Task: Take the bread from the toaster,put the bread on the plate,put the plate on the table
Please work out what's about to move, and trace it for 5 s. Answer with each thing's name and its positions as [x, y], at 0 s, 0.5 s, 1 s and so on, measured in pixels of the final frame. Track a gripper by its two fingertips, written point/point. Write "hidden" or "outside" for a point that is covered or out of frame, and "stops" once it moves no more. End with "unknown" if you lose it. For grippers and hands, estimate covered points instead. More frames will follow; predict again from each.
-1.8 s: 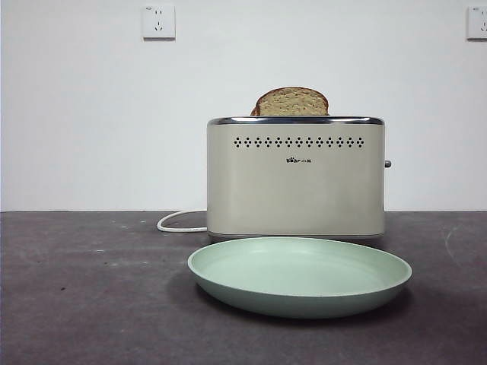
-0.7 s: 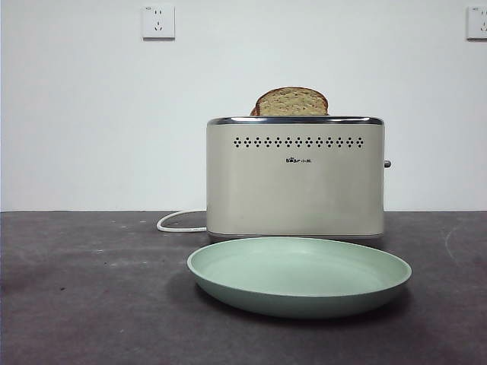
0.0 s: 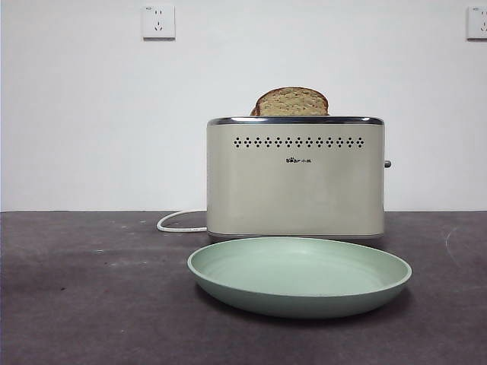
slice of bread: [291, 141] [291, 141] [291, 141] [291, 141] [291, 141] [291, 141] [291, 141] [292, 140] [293, 137] [287, 73] [252, 11]
left gripper: outside outside outside outside outside [268, 39]/[231, 50] [295, 92]/[257, 98] [293, 105]/[273, 106] [281, 103]/[276, 101] [272, 37]/[266, 36] outside

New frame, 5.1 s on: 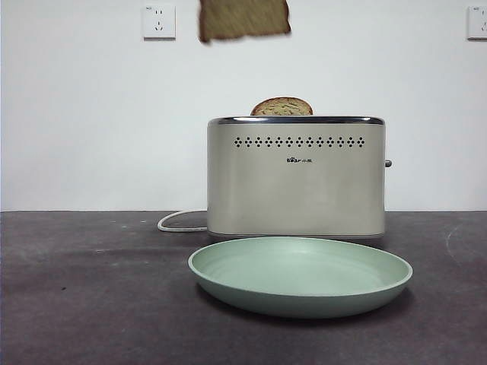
slice of bread: [243, 0] hidden [75, 0] [62, 11] [57, 15] [64, 3] [68, 0] [124, 0] [129, 152] [113, 178] [107, 159]
pale green plate: [300, 276] [300, 276] [300, 276] [300, 276] [300, 276] [300, 276] [302, 279] [222, 236] [171, 209] [141, 191] [136, 175]
left gripper: outside outside outside outside outside outside outside outside [126, 63]/[103, 70] [155, 109]/[108, 141] [156, 50]/[95, 112]
right gripper: outside outside [405, 90]/[473, 153] [374, 156]/[446, 211] [368, 222]/[415, 252] [370, 255]/[408, 278] [381, 265]/[390, 267] [319, 219]/[326, 221] [281, 179]/[288, 182] [264, 161]/[272, 165] [263, 161]/[270, 165]

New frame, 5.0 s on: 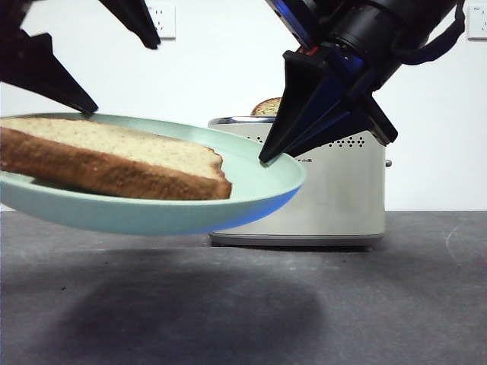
slice of bread: [107, 158] [105, 157] [194, 188] [229, 221] [221, 260] [215, 268] stops
pale green plate: [135, 174] [135, 173] [222, 196] [252, 222] [245, 264] [246, 275] stops
left gripper: [156, 47]/[94, 111] [145, 0]/[88, 30] outside outside outside outside outside outside outside outside outside
right gripper: [263, 161]/[270, 165] [266, 162]/[273, 166] [317, 175]/[324, 177] [336, 193]/[343, 195] [331, 241]/[338, 243] [332, 261]/[341, 264] [304, 166]/[381, 192] outside outside outside outside

